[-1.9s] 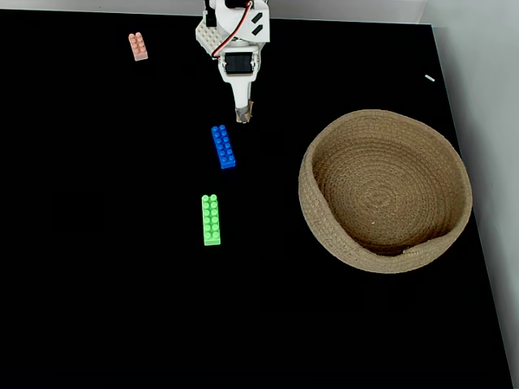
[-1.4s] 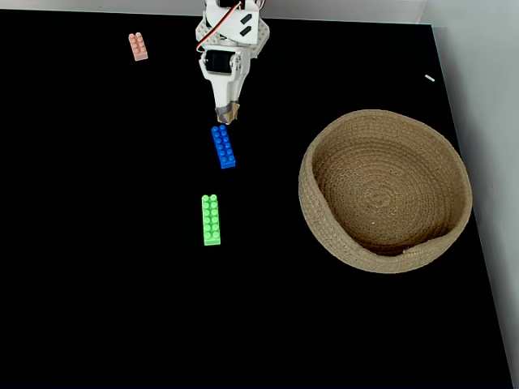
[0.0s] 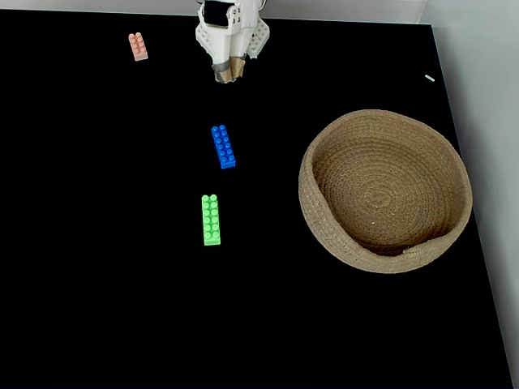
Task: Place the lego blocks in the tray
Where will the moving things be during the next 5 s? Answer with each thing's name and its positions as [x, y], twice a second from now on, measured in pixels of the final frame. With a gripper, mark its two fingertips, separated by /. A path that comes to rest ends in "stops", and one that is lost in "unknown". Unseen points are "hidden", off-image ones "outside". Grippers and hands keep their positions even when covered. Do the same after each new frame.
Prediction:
blue lego block: [223, 147] [223, 147] [223, 147] [223, 147] [223, 147] [223, 147] [223, 147] [223, 147] [224, 147] [234, 145] [291, 128]
white robot gripper: [225, 82]/[234, 79] [160, 112]/[212, 110] [164, 133]/[218, 132] [177, 146]/[232, 144] [187, 156]/[238, 147] [191, 158]/[239, 149] [195, 160]/[240, 150] [210, 161]/[240, 151] [224, 159]/[242, 151] [238, 153]/[253, 146] [299, 133]/[312, 124]

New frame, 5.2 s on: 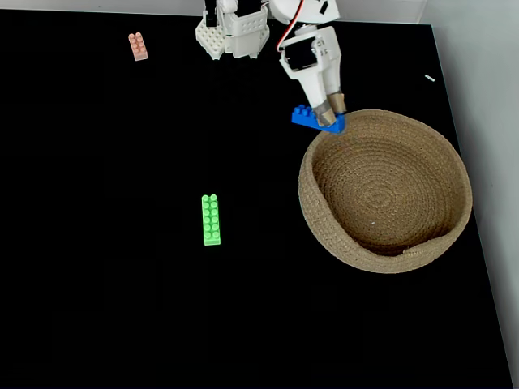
blue lego block: [318, 119] [329, 152] [341, 185] [352, 217] stops
green lego block: [211, 220] [211, 220] [211, 220] [211, 220] [211, 220] [211, 220] [211, 220] [211, 220] [210, 217] [234, 188] [293, 156]
white robot gripper: [328, 124]/[341, 113] [307, 140]/[327, 127] [285, 155]/[313, 140] [264, 171]/[299, 154] [188, 191]/[241, 182] [164, 209]/[223, 202] [175, 225]/[232, 215] [182, 236]/[234, 224] [190, 238]/[229, 227] [227, 207]/[250, 198] [288, 166]/[313, 153]

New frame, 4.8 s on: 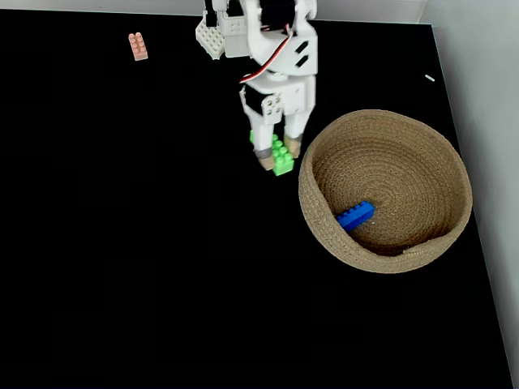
green lego block: [272, 150] [324, 166] [369, 171] [392, 165] stops
white robot gripper: [269, 169]/[293, 157] [317, 161]/[344, 147] [312, 161]/[344, 145] [205, 149]/[249, 136] [118, 112]/[173, 96] [114, 89]/[164, 66] [100, 68]/[150, 49] [82, 57]/[134, 43] [87, 58]/[139, 41] [106, 64]/[155, 48] [105, 57]/[154, 44]

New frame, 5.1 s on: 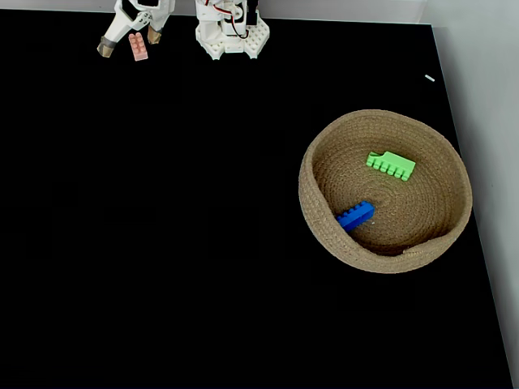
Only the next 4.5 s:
pink lego block: [138, 46] [141, 45] [101, 69] [213, 117] [302, 160] [372, 182] [373, 184] [381, 184] stops
white robot gripper: [105, 56]/[153, 43] [131, 50]/[147, 41] [88, 70]/[106, 62] [206, 123]/[210, 116] [298, 169]/[297, 161] [373, 193]/[369, 183] [370, 204]/[357, 182] [274, 152]/[277, 148] [254, 138]/[255, 134] [238, 127]/[238, 124]

